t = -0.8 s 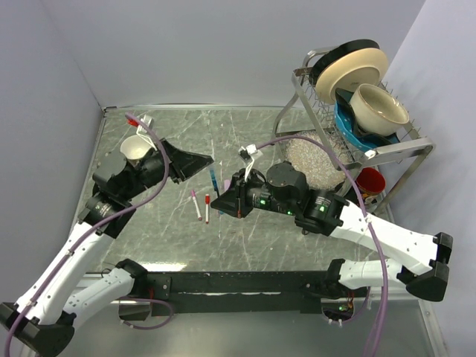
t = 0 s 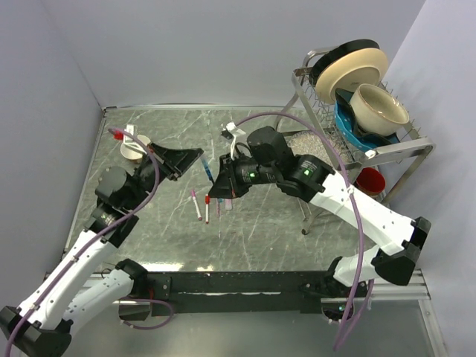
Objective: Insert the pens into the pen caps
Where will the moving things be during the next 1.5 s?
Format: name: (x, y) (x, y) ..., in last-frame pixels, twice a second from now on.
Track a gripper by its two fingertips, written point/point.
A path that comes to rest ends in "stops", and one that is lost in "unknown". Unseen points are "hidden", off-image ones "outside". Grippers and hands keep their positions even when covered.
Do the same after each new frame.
blue pen with clear cap: (208, 171) (202, 176) (186, 192) (178, 210)
robot's left gripper: (203, 151)/(203, 151) (190, 146)/(190, 146) (179, 179)/(179, 179) (174, 192)/(177, 190)
robot's right gripper: (210, 191)/(212, 191) (224, 200)/(236, 193) (227, 215)/(243, 202) (230, 215)/(247, 203)

